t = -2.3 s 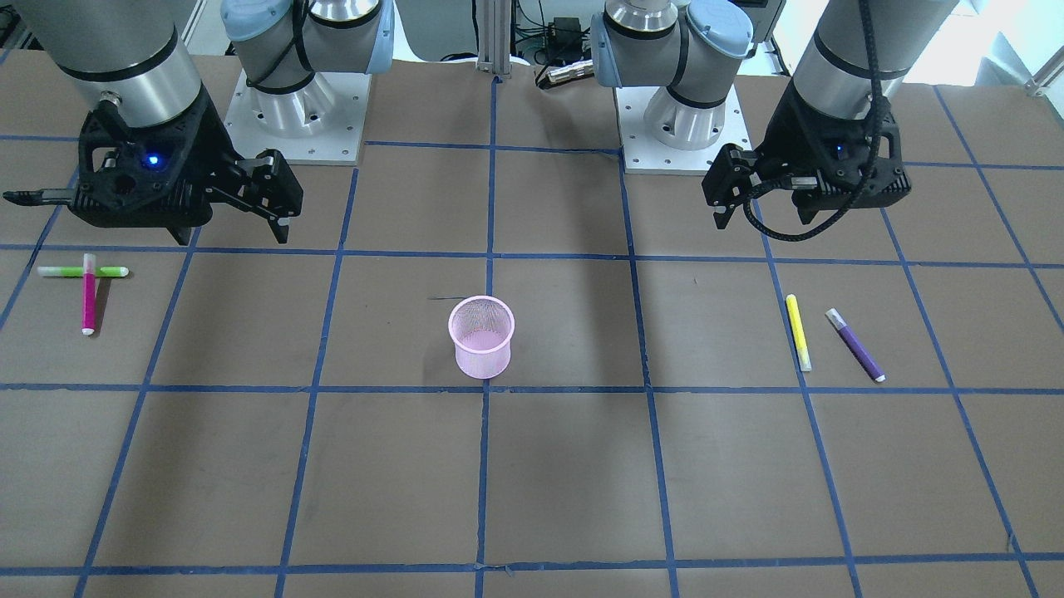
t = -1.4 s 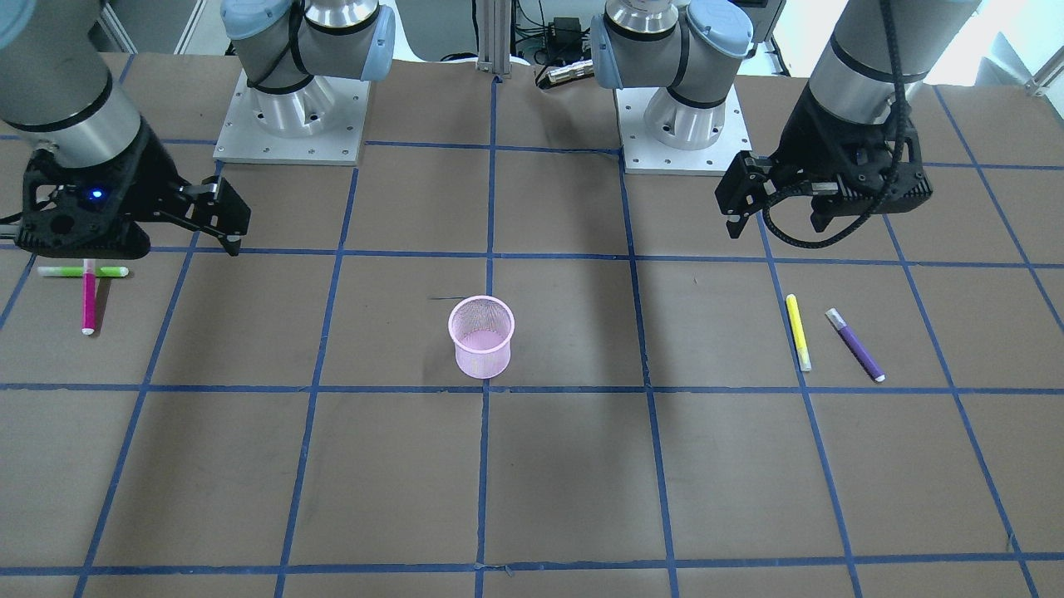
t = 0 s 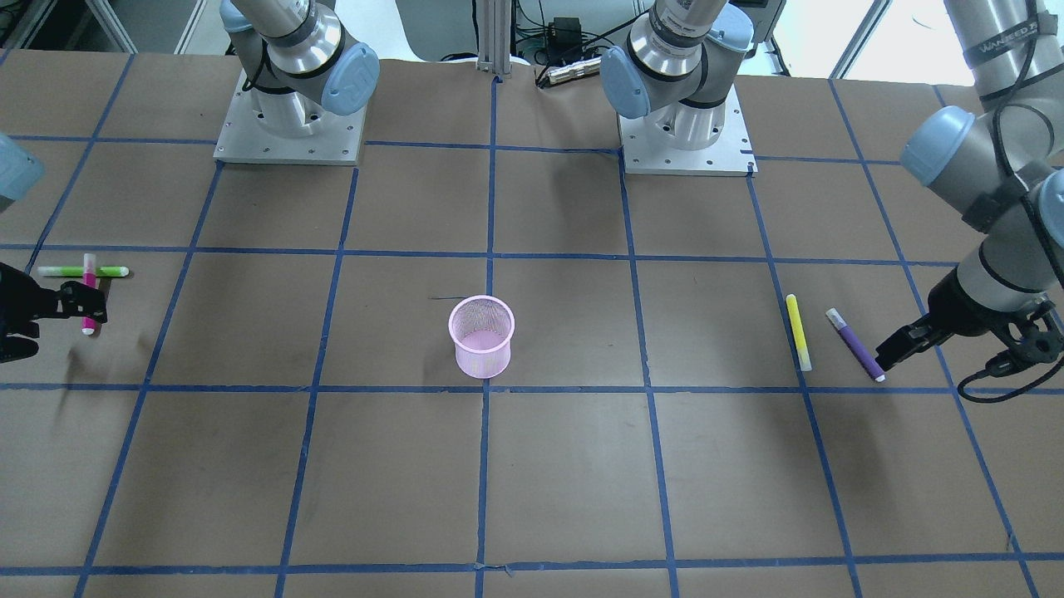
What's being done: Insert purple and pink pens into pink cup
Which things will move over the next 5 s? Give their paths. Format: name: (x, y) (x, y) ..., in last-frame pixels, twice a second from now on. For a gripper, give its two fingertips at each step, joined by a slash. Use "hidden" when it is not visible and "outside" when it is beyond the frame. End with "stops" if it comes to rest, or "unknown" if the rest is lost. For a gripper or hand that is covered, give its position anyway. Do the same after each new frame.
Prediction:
pink pen: (88, 294) (86, 295) (85, 295) (83, 296) (91, 327) (109, 356) (260, 347) (412, 338) (474, 328) (480, 319) (482, 322)
purple pen: (854, 344) (854, 344) (854, 344) (854, 344) (853, 344) (854, 343) (888, 331) (923, 319) (912, 299) (872, 273) (814, 269)
robot's left gripper: (928, 341)/(879, 365) (922, 358)/(877, 381) (904, 367)/(867, 385) (893, 371)/(861, 386) (885, 374)/(862, 385) (879, 376)/(867, 381) (899, 373)/(891, 377) (976, 354)/(966, 358) (972, 315)/(959, 319) (905, 307)/(892, 311) (870, 310)/(858, 314)
robot's right gripper: (96, 318)/(31, 331) (110, 318)/(50, 332) (97, 316)/(60, 325) (86, 318)/(69, 322) (65, 322)/(54, 325) (108, 362)/(95, 367) (304, 383)/(290, 391) (482, 344)/(469, 351) (492, 321)/(480, 328) (494, 325)/(482, 332) (500, 330)/(476, 344)

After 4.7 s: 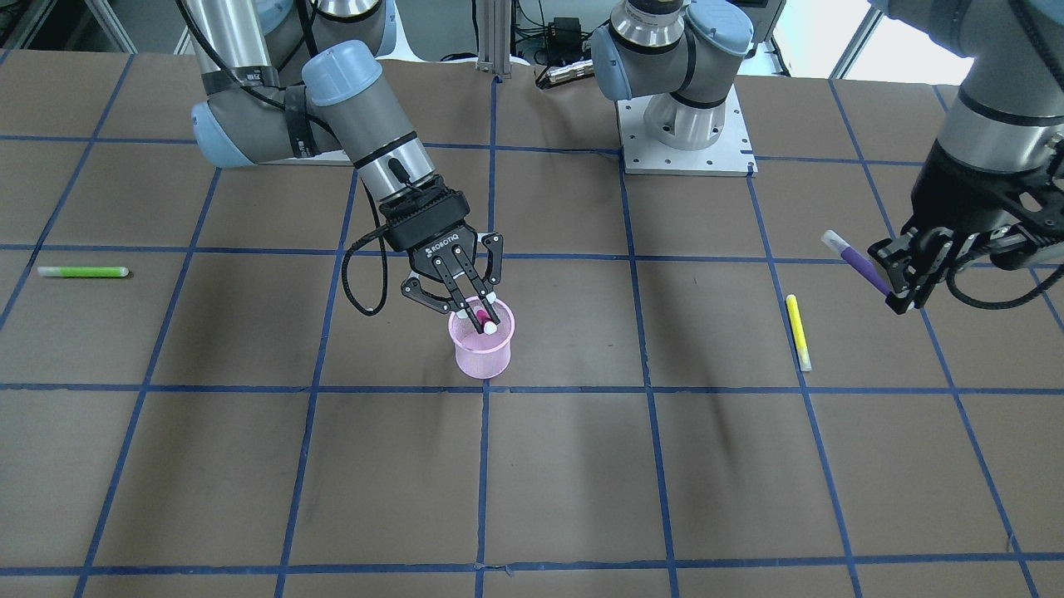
pink pen: (482, 316) (482, 324) (482, 333) stops
purple pen: (859, 266) (794, 271) (729, 275) (667, 281) (611, 288) (568, 296) (533, 305) (498, 315) stops
robot's left gripper: (889, 309)/(876, 313) (870, 308)/(857, 313) (819, 317)/(807, 323) (698, 318)/(686, 324) (613, 310)/(602, 317) (563, 329)/(553, 336) (537, 334)/(527, 341) (516, 330)/(507, 338) (511, 328)/(501, 336) (517, 310)/(481, 336) (547, 306)/(481, 332)
robot's right gripper: (494, 330)/(483, 336) (504, 327)/(468, 346) (482, 322)/(413, 349) (377, 266)/(292, 284) (338, 198)/(254, 213) (314, 229)/(227, 241) (309, 227)/(221, 238) (308, 225)/(220, 236) (302, 222)/(214, 232) (281, 226)/(191, 234) (275, 232)/(184, 239)

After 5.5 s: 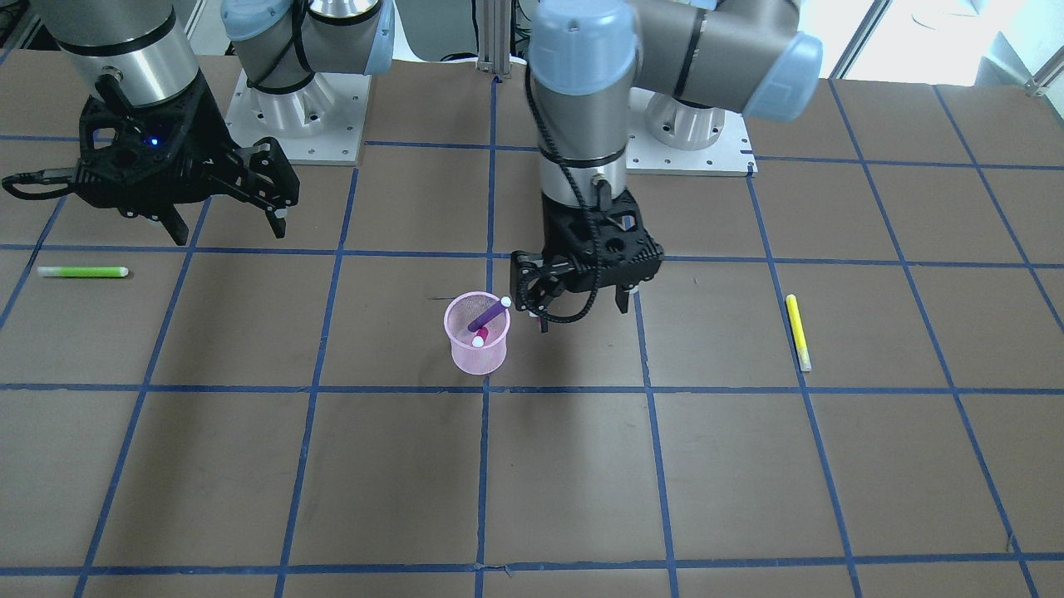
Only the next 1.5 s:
robot's left gripper: (651, 308)/(577, 322) (753, 280)/(676, 282) (796, 236)/(720, 234) (793, 227)/(718, 225)

